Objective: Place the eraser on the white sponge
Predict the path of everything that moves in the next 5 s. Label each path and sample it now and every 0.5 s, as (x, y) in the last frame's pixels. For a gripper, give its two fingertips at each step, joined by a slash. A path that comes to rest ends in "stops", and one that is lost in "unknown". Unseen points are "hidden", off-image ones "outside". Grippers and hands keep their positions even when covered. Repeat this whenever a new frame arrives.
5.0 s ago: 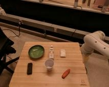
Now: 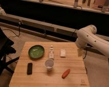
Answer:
robot's right gripper: (80, 55)/(76, 44) (78, 55)/(75, 43) (77, 54)/(74, 42) (76, 53)/(72, 42) (65, 52)/(58, 41) (55, 57)/(45, 47) (55, 54)/(45, 44) (53, 56)/(43, 46) (51, 55)/(41, 46) (49, 56)/(39, 48) (47, 57)/(36, 49)

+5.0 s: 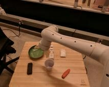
robot's right gripper: (47, 57)/(36, 49) (45, 57)/(34, 49) (42, 58)/(31, 51) (40, 59)/(29, 52) (39, 60)/(28, 54) (38, 61)/(27, 55) (38, 62)/(27, 56) (37, 62)/(26, 57) (37, 63)/(26, 58) (36, 64)/(26, 59) (36, 64)/(25, 60)

